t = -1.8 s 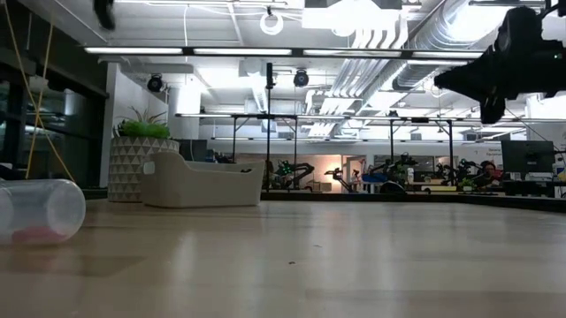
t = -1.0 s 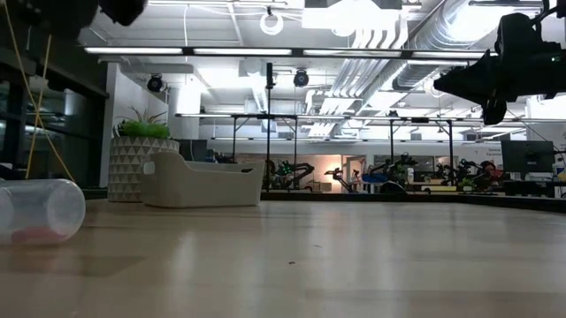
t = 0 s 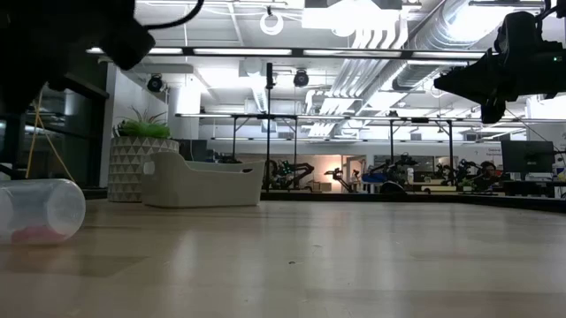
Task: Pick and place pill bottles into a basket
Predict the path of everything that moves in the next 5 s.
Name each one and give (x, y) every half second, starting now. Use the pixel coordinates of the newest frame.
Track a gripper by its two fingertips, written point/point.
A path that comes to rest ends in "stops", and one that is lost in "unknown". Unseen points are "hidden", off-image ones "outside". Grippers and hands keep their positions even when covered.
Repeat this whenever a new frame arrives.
clear pill bottle with green pills: hidden hidden hidden hidden (29, 164) (145, 110) (183, 121) (181, 152) (180, 167) hidden hidden
robot's left gripper: (11, 116)/(28, 99) outside outside outside outside/(6, 185) (148, 123)/(160, 120) (182, 129)/(192, 130) (176, 161)/(183, 168) (173, 170)/(178, 177) (167, 165)/(173, 174) (203, 114)/(209, 103)

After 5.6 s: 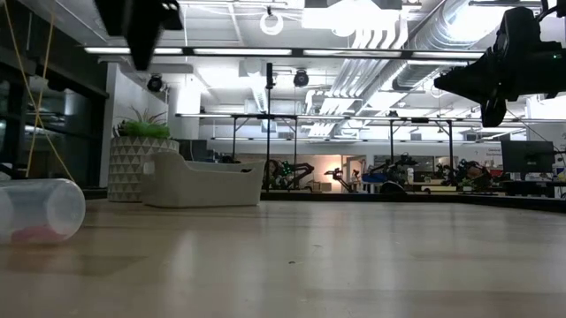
clear pill bottle with pink pills: (37, 212) (37, 212) (37, 212) (37, 212) (41, 211) (50, 208) (69, 190) (110, 154) (152, 146) (188, 139) hidden
robot's left gripper: (143, 71)/(117, 38) (49, 114)/outside (54, 163)/outside (46, 194)/outside (60, 208)/outside (61, 241)/outside (60, 219)/(24, 227) (139, 150)/(123, 151) (199, 113)/(205, 110) (180, 154)/(188, 156) (177, 165)/(191, 169)

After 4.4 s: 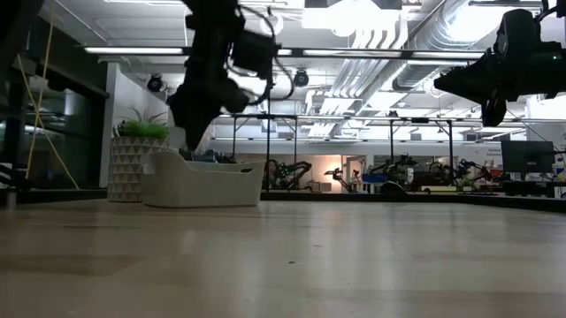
robot's left gripper: (183, 148)/(191, 150) (172, 168)/(186, 172) (309, 78)/(320, 63) (292, 21)/(292, 18) outside (141, 21)/(140, 19) (136, 52)/(135, 50) (144, 70)/(143, 68) (144, 71)/(140, 65) (140, 68)/(138, 65) (145, 75)/(132, 58)
robot's right gripper: (434, 86)/(434, 86) (434, 86)/(434, 86) (434, 85)/(434, 85) (434, 83)/(434, 84) (438, 47)/(438, 47) (438, 50)/(438, 50) (441, 62)/(441, 62) (443, 75)/(443, 75) stops

